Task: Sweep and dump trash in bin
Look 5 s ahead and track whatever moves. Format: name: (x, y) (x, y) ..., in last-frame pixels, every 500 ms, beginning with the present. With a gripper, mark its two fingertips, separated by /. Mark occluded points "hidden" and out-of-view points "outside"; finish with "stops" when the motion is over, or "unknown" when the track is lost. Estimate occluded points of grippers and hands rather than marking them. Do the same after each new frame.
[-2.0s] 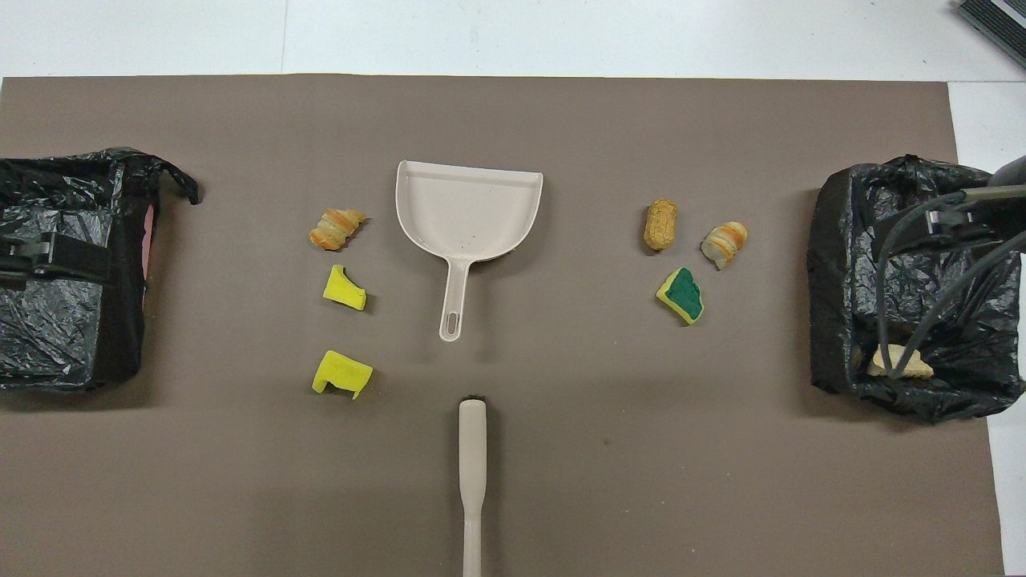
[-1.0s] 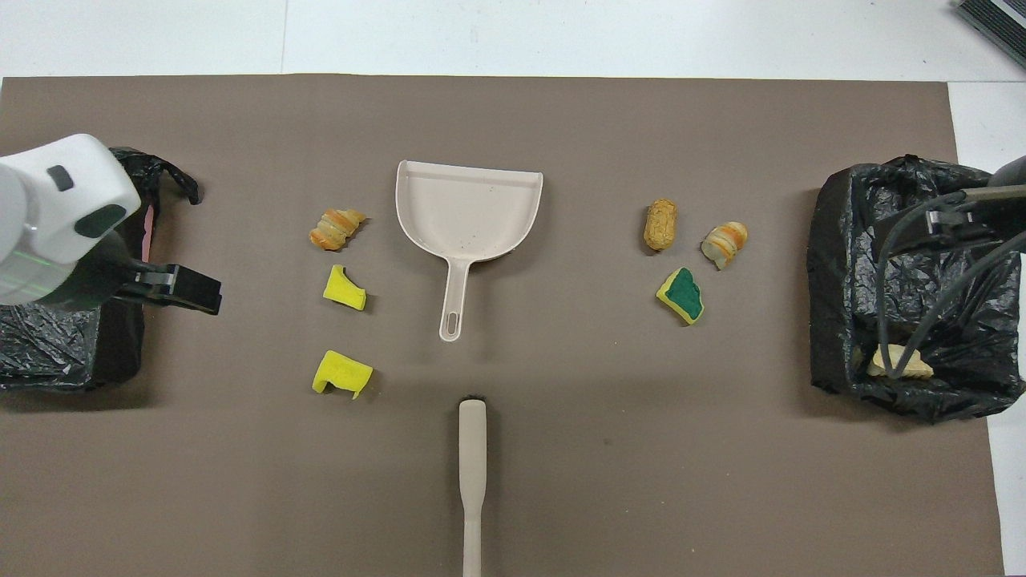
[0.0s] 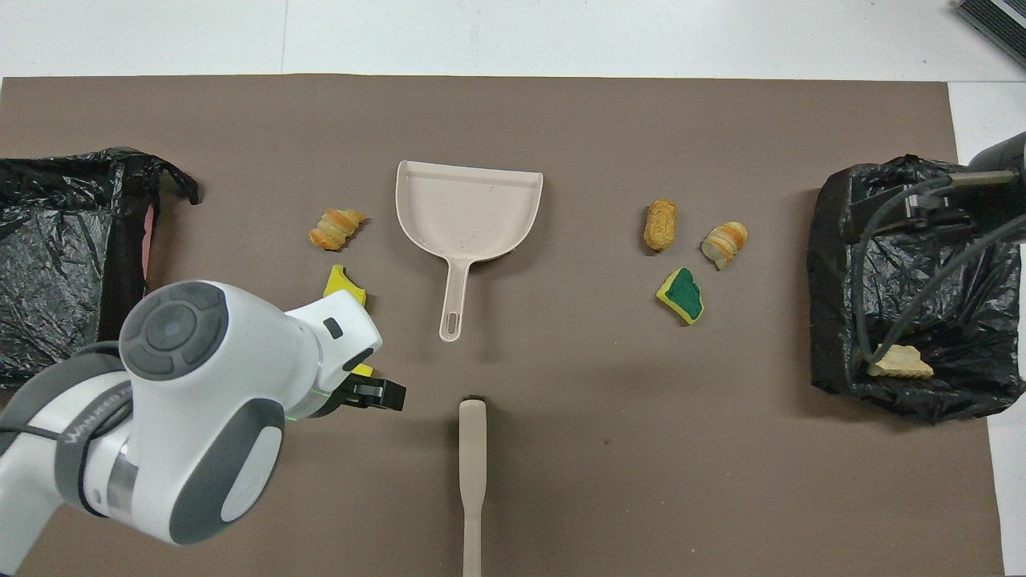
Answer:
beige hand brush: (471, 494) (471, 494) (471, 494) (472, 491) (463, 472) (434, 422) (387, 345) (314, 283) (268, 259) stops
robot's left gripper: (385, 391)/(318, 382) (481, 477)/(420, 467) (511, 522)/(452, 517) (491, 521)/(467, 520) (481, 503)/(464, 504) (450, 444)/(433, 447) (405, 356)/(387, 360) (325, 305)/(307, 306) (273, 282)/(255, 283) stops
robot's right gripper: (941, 231)/(853, 233) (807, 222)/(730, 210) (727, 217)/(656, 202) (727, 218)/(657, 204) (725, 220)/(654, 206) (696, 230)/(624, 219) (627, 268)/(556, 253) (557, 306)/(490, 287) (503, 328)/(446, 310) (498, 300)/(449, 287) (483, 290)/(446, 284)

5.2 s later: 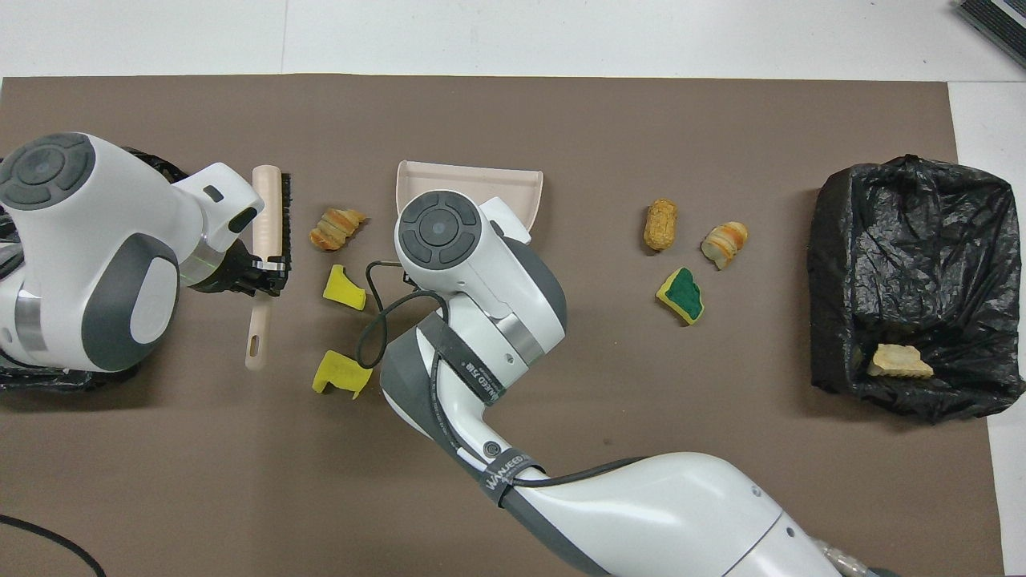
beige dustpan: (467, 228) (467, 228) (461, 228) (459, 228) (469, 244) (486, 273) (485, 291) (481, 304) (498, 322) (508, 333) (512, 331)
beige hand brush: (265, 261) (265, 261) (265, 261) (265, 261) (263, 262) (259, 264) (259, 266) (254, 271) (261, 283) (310, 306) (399, 351)
croissant piece: (337, 228) (337, 228) (337, 228) (337, 228) (337, 228) (337, 228) (337, 228) (337, 228) (341, 229) (356, 232) (429, 268)
small yellow sponge piece: (343, 288) (343, 288) (343, 288) (343, 288) (343, 288) (343, 288) (343, 288) (343, 288) (345, 289) (351, 292) (432, 334)
robot's left gripper: (274, 286)/(256, 287) (274, 286)/(257, 287) (274, 287)/(256, 287) (274, 287)/(256, 288) (274, 287)/(257, 288) (268, 288)/(250, 288) (268, 291)/(251, 291) (268, 294)/(251, 294) (253, 301)/(236, 299) (309, 326)/(293, 324) (408, 375)/(392, 373)
robot's right gripper: (481, 288)/(445, 283) (477, 287)/(443, 287) (465, 291)/(445, 291) (468, 293)/(444, 293) (477, 303)/(457, 304) (538, 319)/(518, 328) (554, 310)/(541, 328) (565, 316)/(558, 336) (571, 328)/(566, 348) (585, 332)/(580, 352) (589, 328)/(583, 348)

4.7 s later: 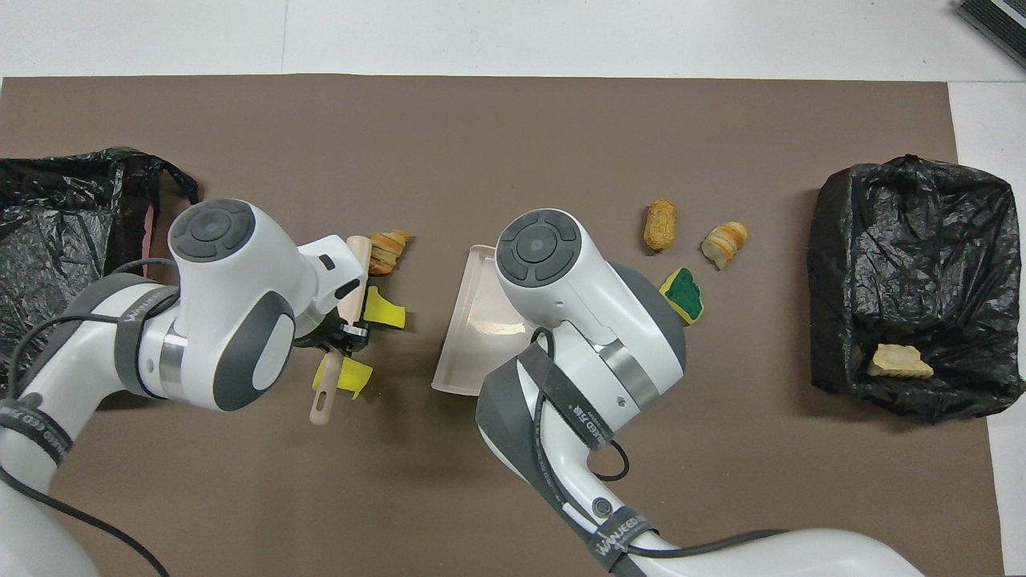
beige dustpan: (511, 332) (513, 329) (513, 317) (507, 317) (508, 308) (516, 298) (522, 295) (522, 291) (514, 276) (522, 243) (597, 218)
beige hand brush: (345, 325) (431, 366) (444, 368) (395, 414) (357, 447) (353, 417) (390, 363) (451, 362) (458, 363) (420, 351) (412, 351)
croissant piece: (386, 250) (453, 278) (447, 274) (432, 275) (424, 275) (423, 274) (435, 268) (464, 254) (472, 234) (486, 200) (559, 169)
small yellow sponge piece: (383, 309) (462, 348) (481, 353) (487, 353) (491, 343) (499, 333) (505, 330) (507, 329) (497, 320) (502, 291) (576, 270)
notched yellow sponge piece: (341, 373) hidden hidden hidden (341, 373) (357, 349) (401, 305) (471, 288) (488, 276) (485, 242) (554, 217)
robot's left gripper: (344, 345)/(328, 343) (435, 386)/(419, 384) (457, 386)/(440, 388) (412, 402)/(396, 414) (370, 465)/(356, 479) (363, 435)/(348, 445) (407, 362)/(392, 370) (475, 381)/(459, 386) (477, 381)/(460, 384) (421, 361)/(401, 365) (421, 369)/(404, 372)
robot's right gripper: (588, 331)/(582, 350) (589, 328)/(584, 347) (584, 316)/(580, 336) (588, 304)/(587, 324) (588, 292)/(588, 312) (596, 289)/(595, 309) (606, 281)/(604, 302) (602, 282)/(601, 302) (592, 272)/(590, 292) (606, 252)/(602, 272) (689, 230)/(686, 250)

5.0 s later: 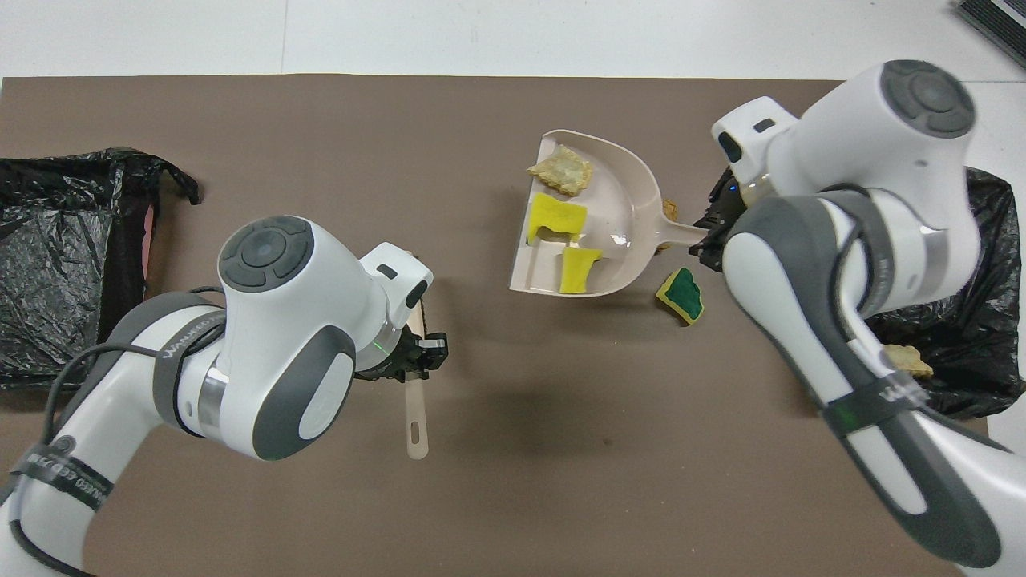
beige dustpan: (600, 218) (749, 213) (915, 211) (957, 233) (990, 254) (989, 265) (996, 258) (1024, 248) (959, 234) (799, 200) (645, 209)
beige hand brush: (412, 351) (461, 398) (476, 451) (474, 455) stops
croissant piece: (561, 168) (704, 166) (865, 159) (911, 186) (947, 210) (937, 221) (890, 204) (890, 205) hidden hidden (890, 205)
small yellow sponge piece: (579, 269) (731, 266) (891, 268) (941, 288) (980, 307) (975, 316) hidden (907, 340) (907, 340) hidden (907, 340)
notched yellow sponge piece: (556, 216) (705, 214) (864, 211) (912, 236) (950, 260) (940, 274) (902, 274) (915, 268) hidden hidden (915, 268)
robot's left gripper: (422, 369)/(404, 372) (475, 414)/(458, 417) (488, 467)/(471, 469) (494, 467)/(459, 473) (495, 436)/(435, 449) (493, 425)/(433, 440) (496, 423)/(435, 438) (498, 418)/(437, 433) (493, 407)/(433, 424) (471, 379)/(413, 400) (431, 310)/(374, 339)
robot's right gripper: (693, 229)/(690, 250) (851, 215)/(850, 236) outside outside outside outside outside outside outside (864, 247)/(842, 260) (687, 276)/(664, 279)

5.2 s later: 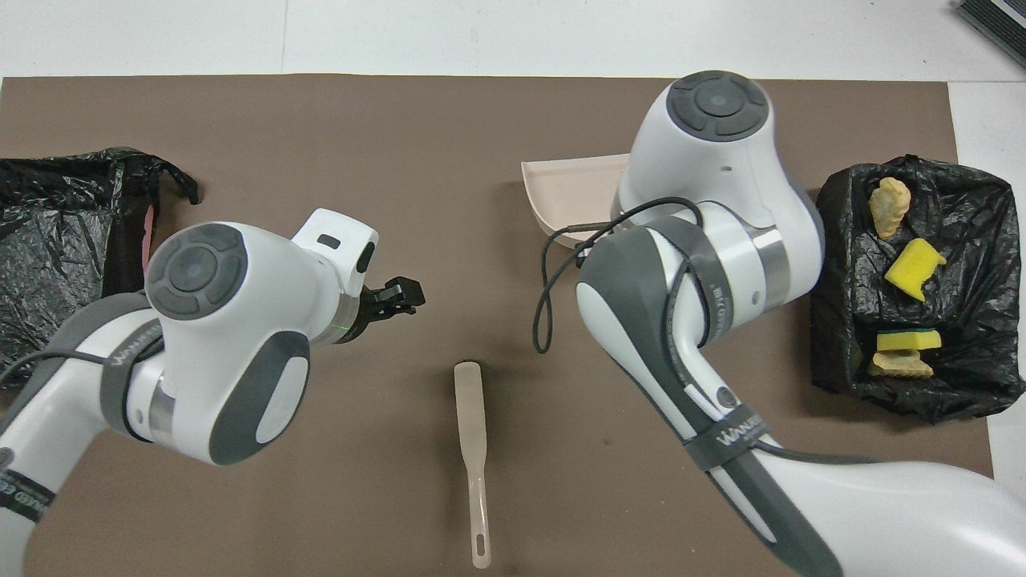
beige dustpan: (601, 218) (509, 215) (486, 220) (487, 219) (487, 218) (487, 218) (486, 218) (477, 215) (464, 206) stops
robot's left gripper: (410, 305)/(349, 330) (377, 310)/(310, 323) (362, 309)/(296, 315) (353, 304)/(291, 299) (407, 277)/(348, 270) (469, 264)/(411, 260) (491, 279)/(444, 276) (473, 270)/(453, 270) (458, 263)/(438, 262) stops
robot's right gripper: (635, 277)/(613, 279) (511, 278)/(491, 274) (490, 283)/(446, 273) (532, 291)/(463, 276) (537, 389)/(465, 382) (534, 447)/(464, 446) (509, 462)/(442, 462) (495, 449)/(431, 449) (498, 451)/(438, 457) (506, 465)/(449, 472) (483, 487)/(467, 490)

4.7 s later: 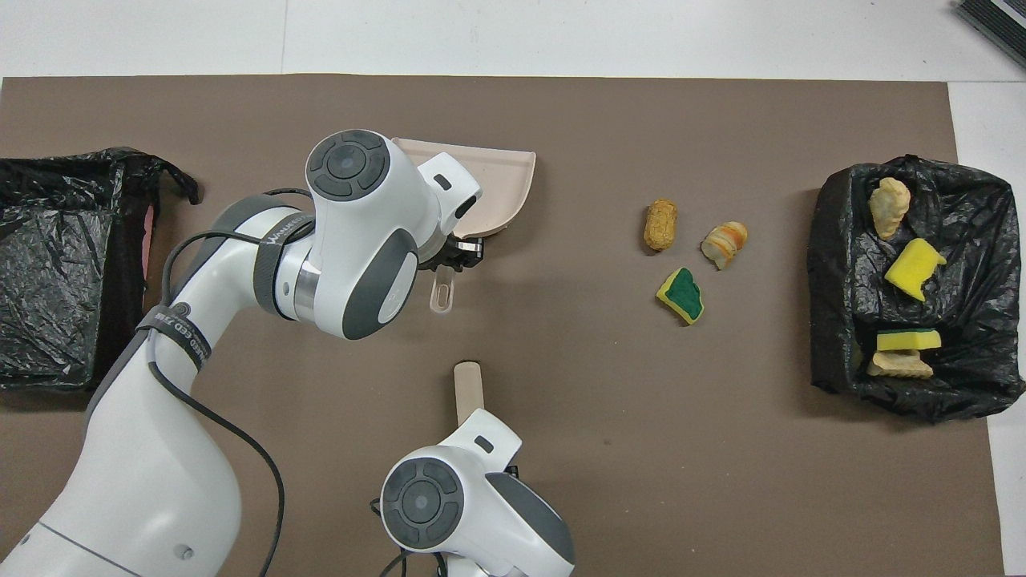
beige dustpan: (460, 205) (457, 205) (443, 204) (424, 205) (408, 201) (439, 207) (485, 217) (523, 229) (500, 226) (493, 243) (480, 276)
beige hand brush: (473, 458) (470, 461) (467, 470) (522, 421) (593, 341) (612, 276) (620, 221) (643, 188) (645, 188) (683, 209) (751, 247)
robot's left gripper: (458, 263)/(438, 263) (448, 260)/(428, 260) (418, 259)/(398, 259) (406, 265)/(386, 262) (388, 254)/(369, 251) (434, 267)/(414, 263) (489, 295)/(470, 287) (476, 291)/(458, 280) (421, 271)/(412, 253) (410, 284)/(405, 264) (395, 320)/(387, 302)
robot's right gripper: (493, 472)/(454, 478) (484, 495)/(468, 497) (491, 491)/(473, 494) (558, 427)/(539, 428) (633, 331)/(613, 332) (632, 273)/(613, 275) (640, 240)/(620, 243) (661, 217)/(641, 220) (662, 228)/(642, 230) (730, 254)/(711, 255) (781, 284)/(762, 285)

